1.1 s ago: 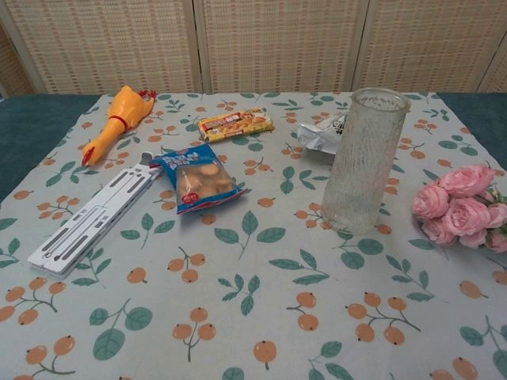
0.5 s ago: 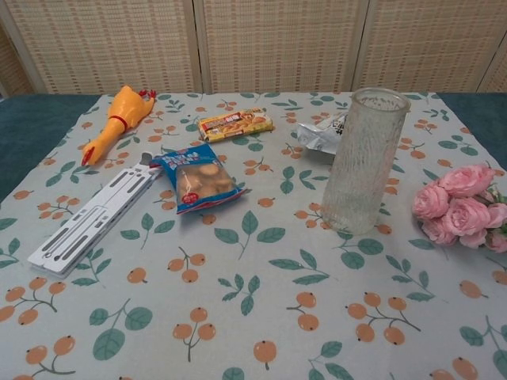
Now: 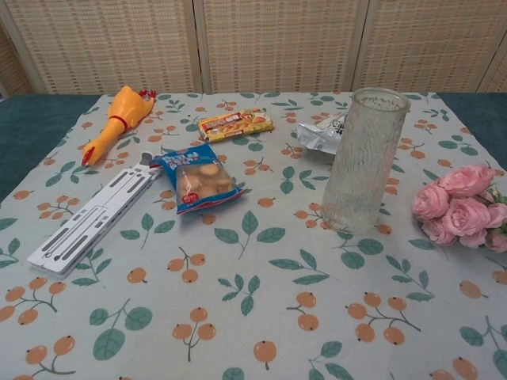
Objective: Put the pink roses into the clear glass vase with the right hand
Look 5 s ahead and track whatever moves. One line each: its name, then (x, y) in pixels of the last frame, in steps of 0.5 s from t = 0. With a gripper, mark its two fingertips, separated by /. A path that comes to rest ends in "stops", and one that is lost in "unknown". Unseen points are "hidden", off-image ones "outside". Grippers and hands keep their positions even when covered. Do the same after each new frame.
pink rose bouquet: (466, 208) (463, 211) (468, 202) hidden hidden (475, 24) (454, 24) (422, 21) (417, 25) (405, 22) (386, 28)

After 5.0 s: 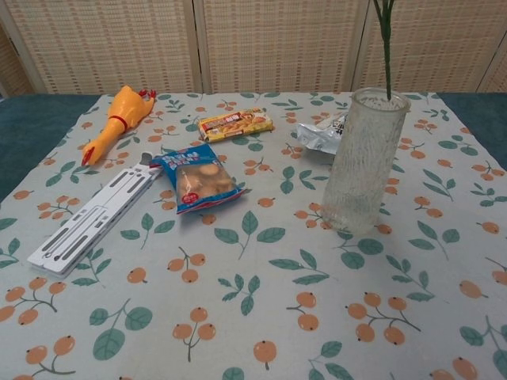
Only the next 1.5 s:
pink rose bouquet: (386, 28) (384, 30) (405, 43) (424, 54)
right gripper: outside outside (411, 17)/(417, 27) (420, 40)/(425, 51)

